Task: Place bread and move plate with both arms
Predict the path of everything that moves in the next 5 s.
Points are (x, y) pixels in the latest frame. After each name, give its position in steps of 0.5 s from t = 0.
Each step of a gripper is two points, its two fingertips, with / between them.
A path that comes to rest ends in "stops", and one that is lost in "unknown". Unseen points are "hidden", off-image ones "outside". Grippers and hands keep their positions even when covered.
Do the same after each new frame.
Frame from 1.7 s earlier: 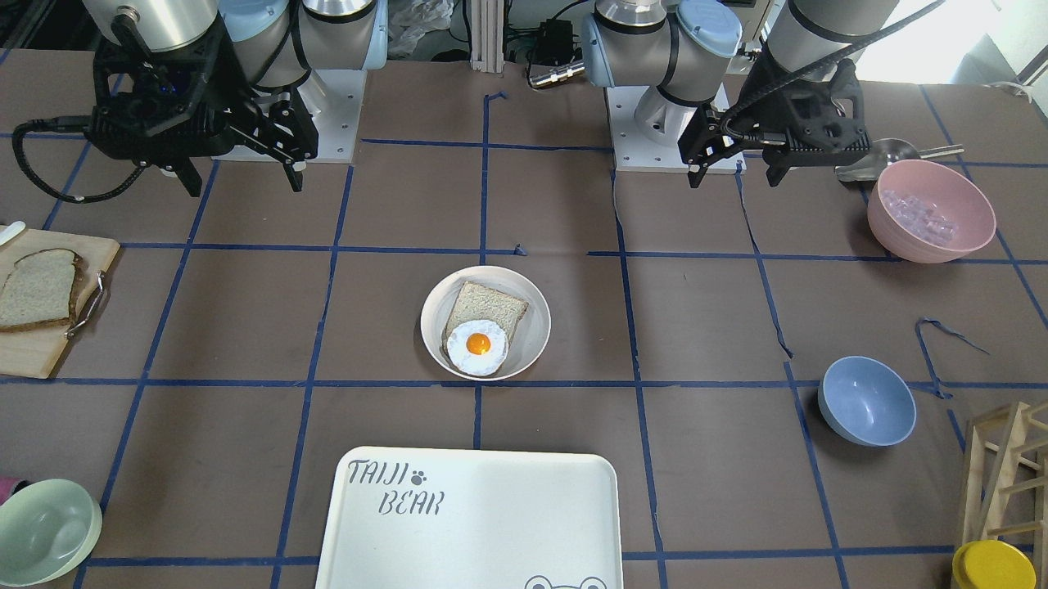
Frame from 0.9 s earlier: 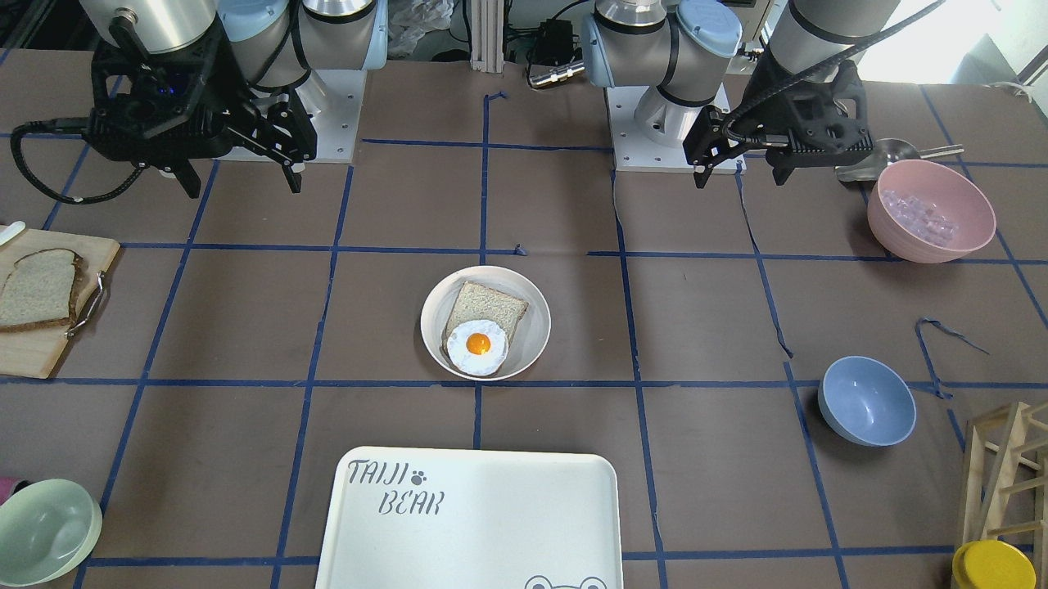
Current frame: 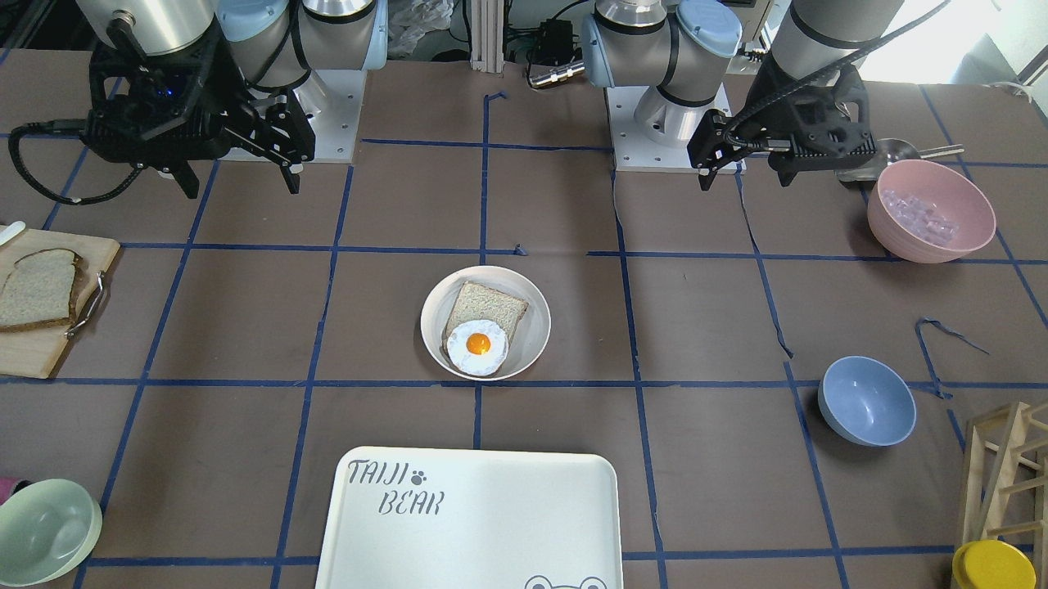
robot's right gripper: (292, 187)/(200, 191) (293, 188)/(201, 193) (293, 190)/(201, 195) (289, 191)/(197, 195) (209, 210)/(119, 204) (108, 266)/(31, 267) (96, 284)/(31, 290) (101, 285)/(52, 294) (88, 286)/(59, 291) (76, 285)/(67, 286) (69, 282)/(67, 283)

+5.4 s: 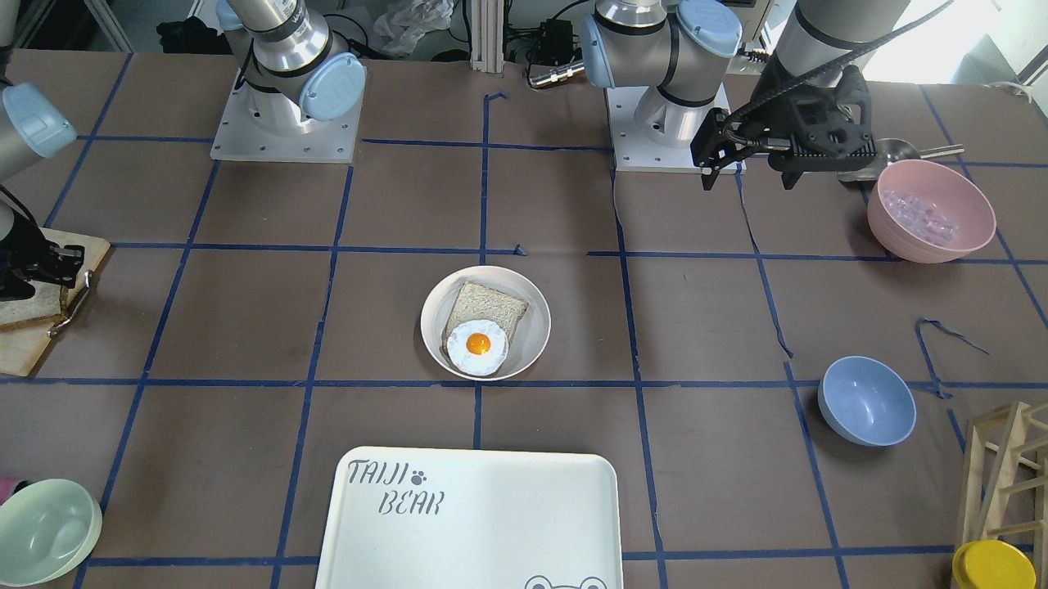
dark-crusted bread slice: (28, 290) (28, 290) (28, 290) (27, 289) (24, 288) (14, 286) (5, 285) (152, 298) (300, 312) (430, 324) (458, 326)
robot's right gripper: (70, 283)/(69, 283) (72, 284)/(57, 286) (67, 286)/(57, 286) (65, 286)/(60, 286) (58, 283)/(54, 283) (49, 283)/(45, 283) (35, 276)/(30, 276) (79, 299)/(74, 299) (301, 305)/(296, 305) (469, 304)/(464, 303) (511, 311)/(507, 311)

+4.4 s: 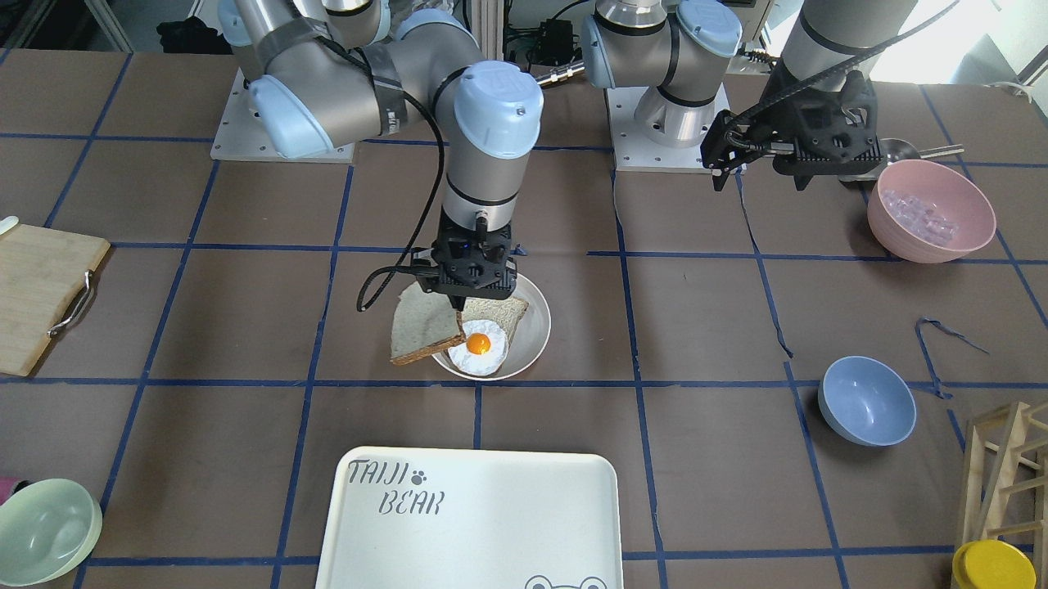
dark-crusted bread slice: (426, 324) (454, 325) (482, 327) (490, 325) (490, 322) (490, 322) (490, 322) (490, 323) (490, 324) (491, 329) (497, 354)
round white plate: (485, 322) (485, 322) (485, 322) (485, 322) (485, 322) (485, 322) (485, 322) (485, 323) (485, 326) (486, 332) (491, 357)
pale bread slice: (485, 317) (485, 317) (485, 317) (485, 317) (485, 317) (485, 317) (485, 317) (485, 318) (484, 321) (484, 328) (489, 353)
fried egg: (477, 347) (477, 347) (477, 347) (477, 347) (477, 347) (477, 347) (477, 347) (477, 347) (478, 351) (481, 358) (488, 387)
robot's left gripper: (793, 184)/(719, 185) (793, 186)/(719, 187) (793, 188)/(719, 189) (792, 197)/(718, 199) (775, 237)/(703, 238) (684, 301)/(622, 299) (623, 329)/(573, 325) (582, 336)/(541, 333) (565, 334)/(531, 330) (545, 334)/(541, 333) (552, 340)/(549, 340)
robot's right gripper: (454, 303)/(449, 302) (508, 311)/(504, 311) (523, 311)/(512, 308) (510, 327)/(443, 318) (389, 279)/(306, 288) (299, 214)/(207, 235) (252, 213)/(157, 227) (262, 188)/(169, 196) (285, 186)/(195, 188) stops

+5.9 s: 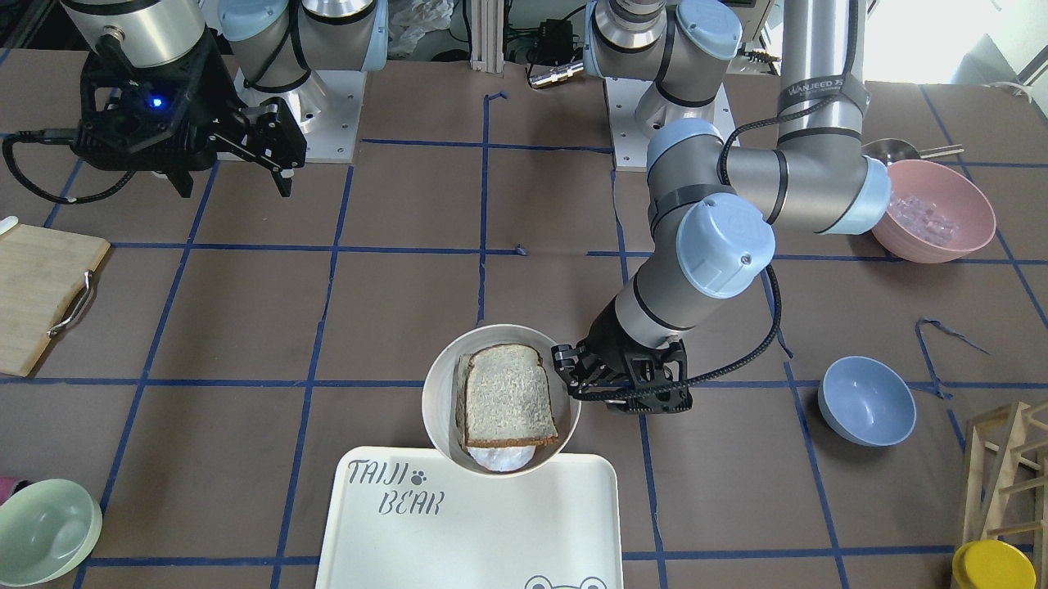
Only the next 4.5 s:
dark-crusted bread slice: (509, 396) (487, 474) (470, 513) (457, 522) (447, 528) stops
round white plate: (501, 399) (486, 476) (471, 513) (456, 521) (445, 527) stops
fried egg: (501, 437) (482, 519) (468, 558) (460, 564) stops
robot's left gripper: (573, 389)/(570, 389) (568, 472)/(565, 471) (546, 523)/(543, 522) (529, 529)/(525, 529) (556, 526)/(512, 518) (645, 478)/(577, 472) (720, 366)/(643, 363) (727, 261)/(651, 258) (745, 211)/(668, 209) (747, 202)/(671, 202)

